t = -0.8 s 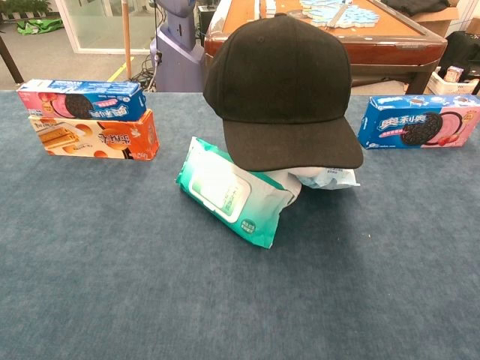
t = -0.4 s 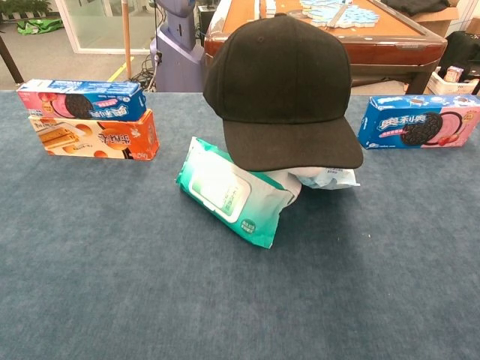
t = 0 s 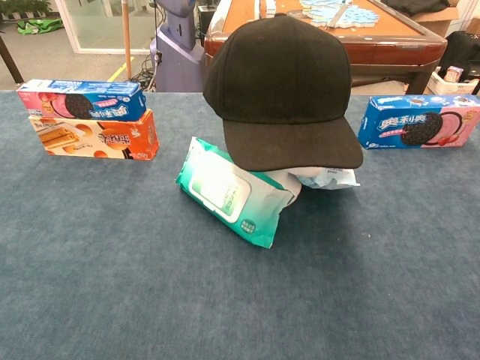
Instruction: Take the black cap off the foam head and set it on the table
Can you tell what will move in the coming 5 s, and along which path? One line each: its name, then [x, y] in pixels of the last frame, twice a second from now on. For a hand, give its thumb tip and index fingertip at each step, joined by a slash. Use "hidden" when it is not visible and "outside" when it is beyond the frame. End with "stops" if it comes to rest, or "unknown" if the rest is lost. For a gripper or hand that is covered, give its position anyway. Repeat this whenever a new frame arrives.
black baseball cap: [282, 93] [282, 93] [282, 93] [282, 93] [281, 92] [280, 83] [281, 66] [283, 55] [290, 48] [298, 32] [310, 16]
right five-fingered robot hand: outside [451, 168]/[431, 100] [389, 183]/[371, 117] [357, 178]/[346, 120] [337, 173]/[330, 119] [338, 155]/[335, 98] [342, 113]/[344, 68] [344, 80]/[351, 59] [352, 57]/[361, 39] [359, 29]/[367, 9] outside

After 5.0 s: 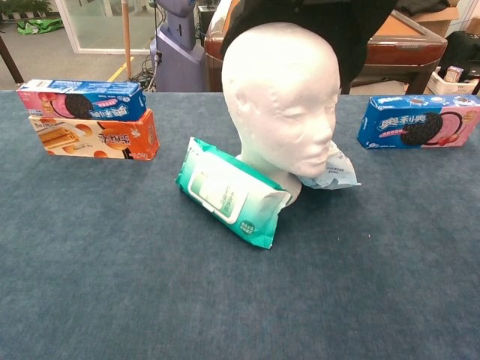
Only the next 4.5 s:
black baseball cap: [310, 16] [347, 34] [409, 53] [457, 84] [446, 124] [443, 144] [439, 179] [434, 216] stops
right five-fingered robot hand: outside outside outside outside [458, 101]/[467, 87] [453, 165]/[449, 133] [458, 217]/[429, 161] [466, 237]/[425, 169] [478, 191]/[467, 123] outside

